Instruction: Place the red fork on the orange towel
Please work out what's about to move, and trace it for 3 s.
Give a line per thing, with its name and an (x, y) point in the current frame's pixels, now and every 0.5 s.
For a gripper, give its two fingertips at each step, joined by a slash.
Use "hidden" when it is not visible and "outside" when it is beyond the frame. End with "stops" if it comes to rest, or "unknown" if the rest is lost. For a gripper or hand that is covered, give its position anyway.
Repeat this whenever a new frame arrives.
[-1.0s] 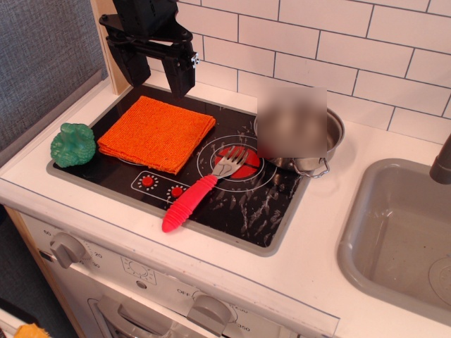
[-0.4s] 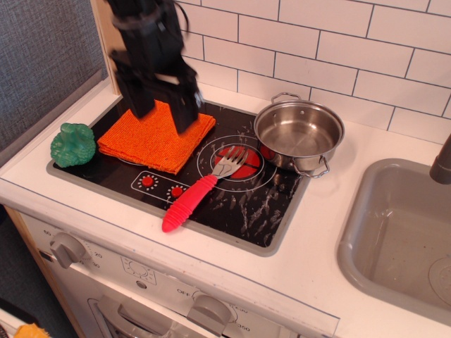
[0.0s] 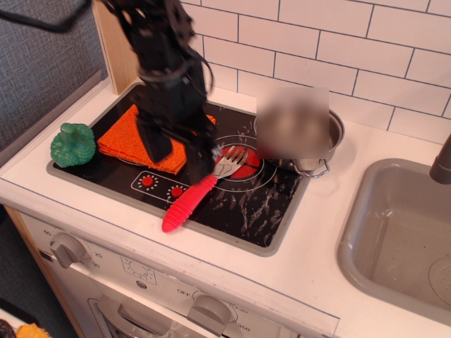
red-handled fork: (204, 189) (202, 183) (192, 154) (182, 125) (160, 105) (150, 119) (154, 132)
black robot gripper: (159, 159)/(199, 181) (179, 181)/(219, 202) (174, 151)/(205, 167) (168, 121)/(192, 132) (144, 102)/(167, 112) (132, 111)/(157, 120) (127, 108)/(164, 118)

